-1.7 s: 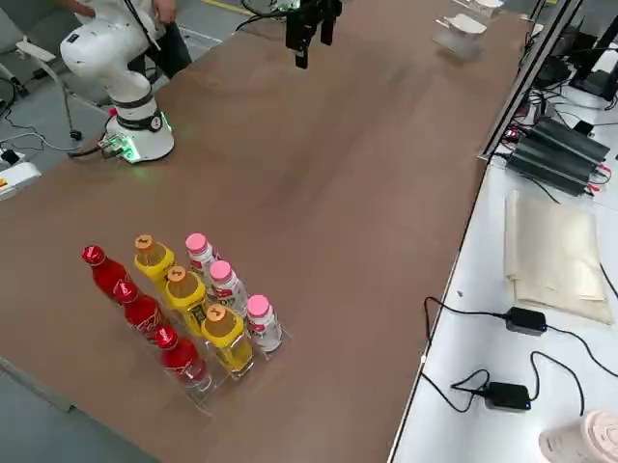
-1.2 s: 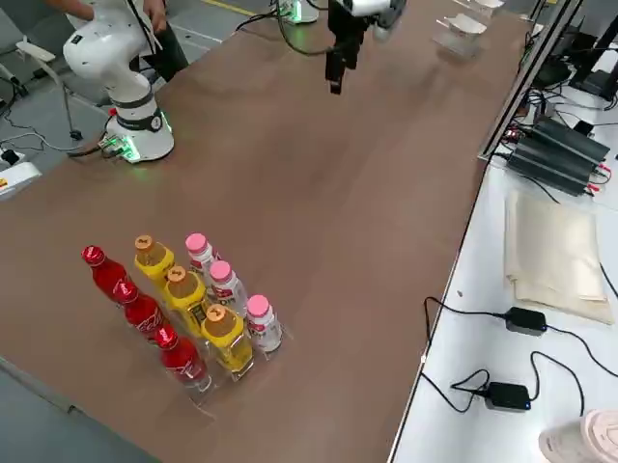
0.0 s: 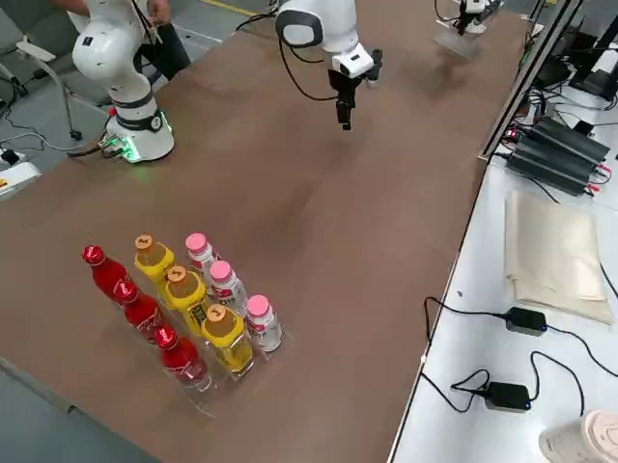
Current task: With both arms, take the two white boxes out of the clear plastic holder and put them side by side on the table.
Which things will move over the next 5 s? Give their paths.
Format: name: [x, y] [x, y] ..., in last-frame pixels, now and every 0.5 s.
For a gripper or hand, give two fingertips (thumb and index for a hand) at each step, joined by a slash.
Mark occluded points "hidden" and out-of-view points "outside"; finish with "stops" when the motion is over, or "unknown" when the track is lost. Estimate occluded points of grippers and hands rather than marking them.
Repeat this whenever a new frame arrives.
white box: [467, 26] [459, 32] [425, 51] [373, 81] [350, 97] [345, 103] stops
human hand on the right: [153, 19]/[157, 26] [153, 19]/[157, 25] [150, 17]/[154, 24] [146, 14]/[149, 21] [147, 12]/[150, 20] [151, 12]/[153, 19] [160, 10]/[161, 17] [173, 7]/[171, 14] [173, 9]/[172, 16] [159, 15]/[159, 24] [156, 11]/[158, 18]
human hand on the left: outside outside outside outside outside outside outside outside [169, 13]/[166, 23] [152, 23]/[149, 33] [152, 21]/[148, 32]
robot's left gripper: [460, 32]/[461, 30] [457, 34]/[457, 34] [412, 48]/[412, 47] [355, 82]/[356, 81] [347, 99]/[349, 96] [392, 58]/[395, 48] [441, 22]/[448, 9] outside [471, 4]/outside [472, 6]/[477, 1] [476, 2]/[476, 2]
robot's right gripper: [347, 128]/[352, 108] [348, 128]/[352, 108] [344, 131]/[349, 111] [336, 126]/[349, 106] [334, 122]/[348, 103] [334, 119]/[349, 100] [330, 110]/[346, 93] [326, 112]/[341, 96] [326, 117]/[340, 102] [329, 118]/[338, 107] [331, 119]/[335, 114]

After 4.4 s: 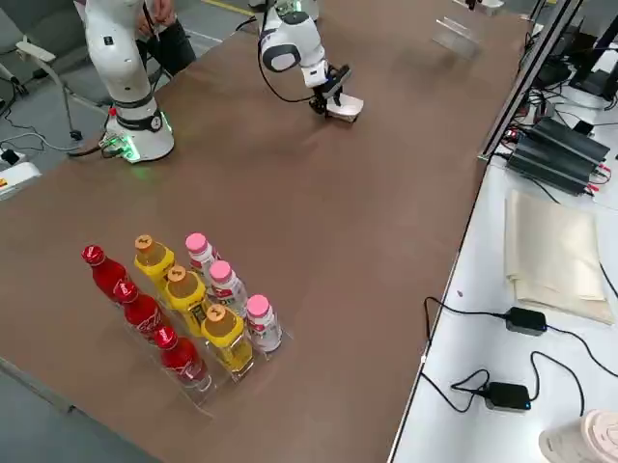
white box: [344, 107] [345, 108] [347, 109] [360, 112] [373, 114] [383, 126] [387, 146] [386, 151] [386, 155] [386, 159] [387, 160]
human hand on the right: [159, 16]/[159, 25] [157, 12]/[158, 19] [154, 7]/[156, 14] [154, 5]/[156, 12] [154, 4]/[155, 10] [159, 5]/[159, 11] [168, 8]/[168, 14] outside outside outside outside
robot's left gripper: [471, 7]/outside [476, 2]/[476, 2] [465, 2]/[466, 2] [429, 14]/[429, 14] [381, 46]/[381, 46] [348, 86]/[348, 86] [345, 102]/[347, 100] [368, 85]/[372, 78] [426, 24]/[428, 13] outside outside
robot's right gripper: [329, 117]/[339, 106] [329, 120]/[336, 112] [334, 116]/[334, 116] [343, 122]/[344, 122] [357, 108]/[357, 108] [363, 123]/[364, 123] [373, 143]/[373, 143] [376, 151]/[376, 151] [370, 149]/[371, 149] [374, 150]/[375, 150] [374, 148]/[379, 149]

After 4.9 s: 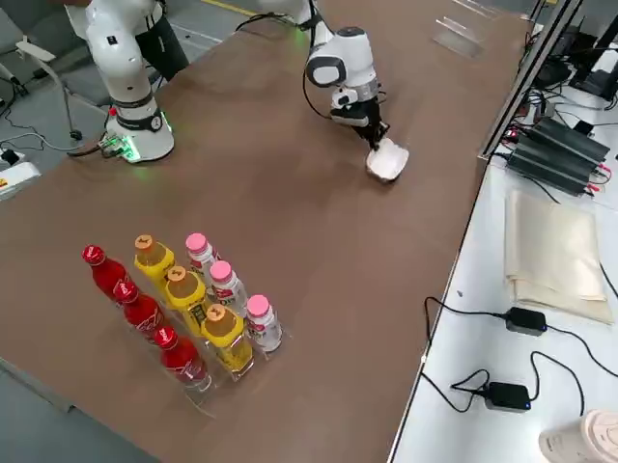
white box: hidden hidden [351, 109] [351, 109] [351, 109] [351, 109] [351, 109] [351, 109] [351, 110] [364, 107] [376, 104]
robot's right gripper: [374, 149]/[377, 149] [375, 146]/[384, 147] [370, 128]/[394, 128] [363, 123]/[385, 114] [356, 117]/[371, 105] [349, 117]/[362, 104] [341, 119]/[352, 106] [341, 121]/[351, 111] [343, 122]/[347, 118] [347, 117]/[348, 117] [364, 108]/[364, 108]

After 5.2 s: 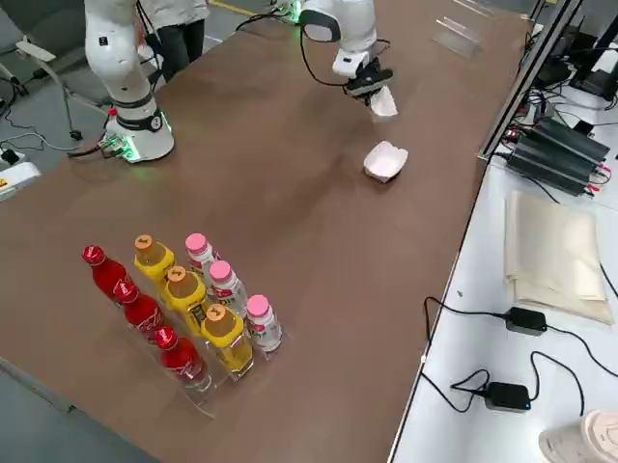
white box: [381, 102] [370, 136] [359, 169] [357, 181] [357, 188] [359, 187] stops
robot's right gripper: [367, 105]/[368, 105] [351, 142]/[352, 142] [345, 171]/[346, 171] [343, 182]/[344, 182] [348, 185]/[349, 185] [350, 183]/[351, 183] [351, 182]/[352, 182] [351, 182]/[352, 182] [352, 180]/[357, 181] [356, 160]/[369, 163] [362, 140]/[388, 140]

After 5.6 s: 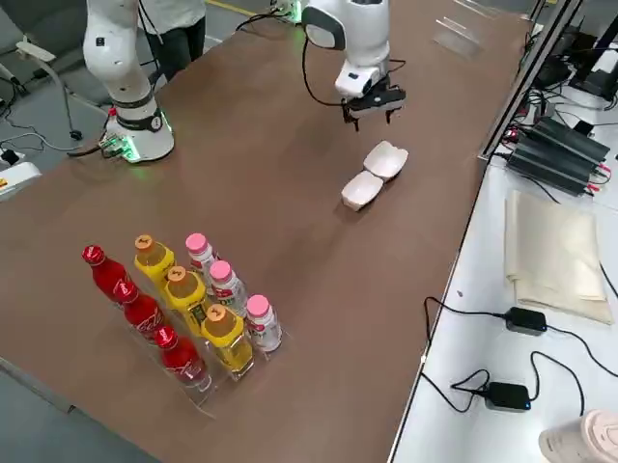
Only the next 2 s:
robot's right gripper: [357, 128]/[386, 120] [353, 137]/[379, 125] [342, 137]/[365, 119] [332, 108]/[355, 90] [321, 87]/[346, 69]

